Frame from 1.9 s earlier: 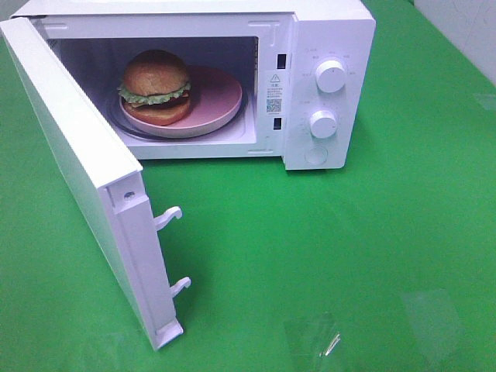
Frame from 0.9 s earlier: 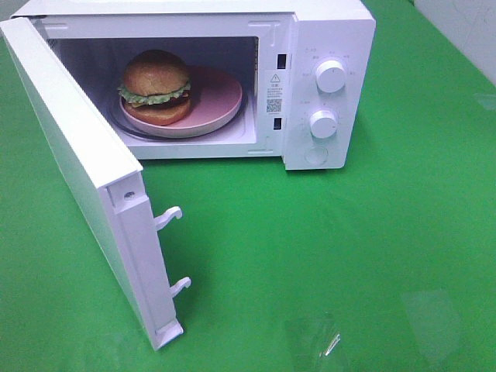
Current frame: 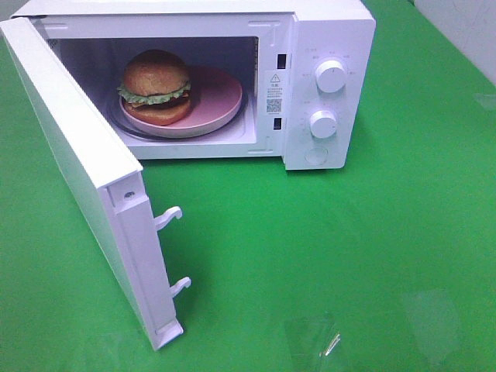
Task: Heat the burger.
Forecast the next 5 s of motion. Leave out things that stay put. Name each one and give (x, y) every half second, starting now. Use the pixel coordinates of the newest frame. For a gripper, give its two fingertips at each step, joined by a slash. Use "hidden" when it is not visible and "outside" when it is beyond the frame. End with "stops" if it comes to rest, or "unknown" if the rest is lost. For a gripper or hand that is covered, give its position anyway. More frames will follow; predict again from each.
white microwave door: (91, 174) (91, 174) (91, 174) (91, 174) (91, 174) (93, 173) (94, 172) (96, 171) (142, 126) (160, 104) (160, 99)
left gripper: outside outside outside outside outside outside outside (35, 96)/(37, 105) (94, 92)/(96, 102) (153, 85)/(155, 95) (212, 77)/(214, 86)

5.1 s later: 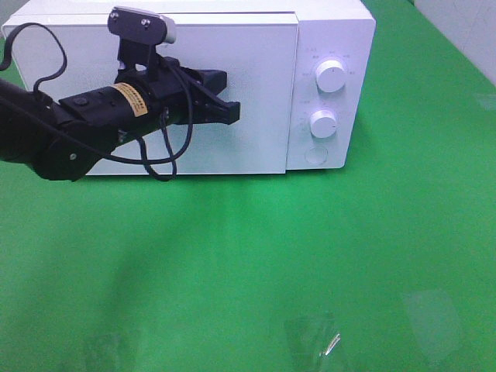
left gripper: (224, 75)/(226, 84) (241, 108)/(242, 117) (258, 140)/(259, 149) (274, 173)/(275, 182) (122, 168)/(119, 179) outside outside outside outside outside outside

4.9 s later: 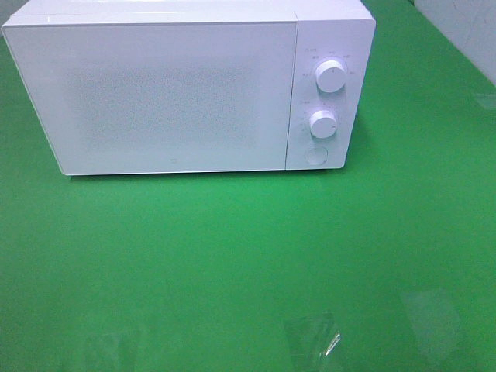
right gripper: outside outside outside (441, 48)/(476, 34) (438, 62)/(476, 60) (405, 92)/(450, 98) (357, 128)/(406, 131) (331, 140)/(382, 143) (326, 139)/(377, 142) (321, 137)/(371, 139) (305, 133)/(355, 134)

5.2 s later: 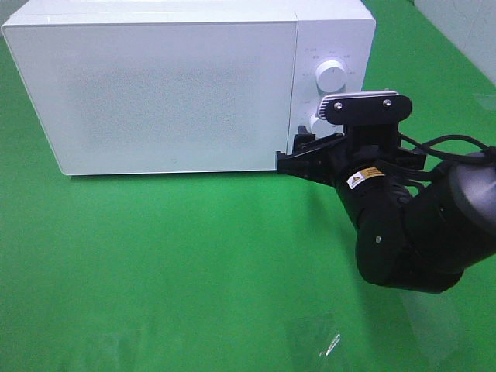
right gripper: (301, 133)/(351, 133) (296, 122)/(345, 123) (297, 122)/(344, 123) (304, 122)/(338, 124) (311, 119)/(333, 129) (316, 114)/(328, 134) (320, 111)/(324, 138) (323, 111)/(322, 138) (327, 109)/(322, 141) (332, 104)/(327, 149) (343, 105)/(349, 153)

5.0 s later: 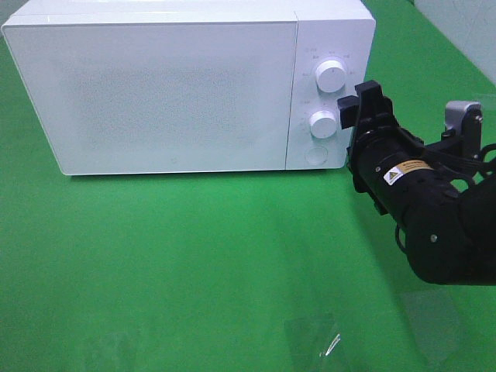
right gripper: (343, 105)/(349, 153) (323, 115)/(343, 93) (328, 136)/(347, 118) (383, 153)/(406, 126) outside outside outside outside outside outside outside

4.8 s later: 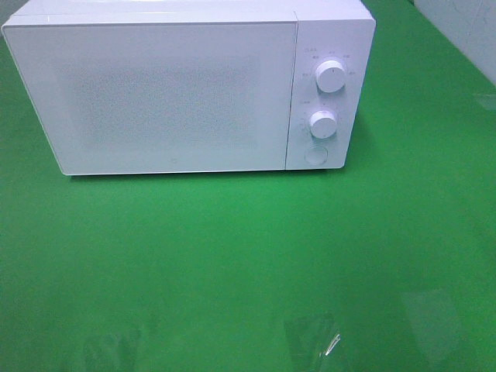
right gripper: outside (482, 90)/(487, 76) (455, 113)/(479, 94) (400, 134)/(408, 127) (362, 155)/(366, 150) (331, 171)/(333, 167) (318, 166)/(320, 161) (316, 158)/(318, 153) stops

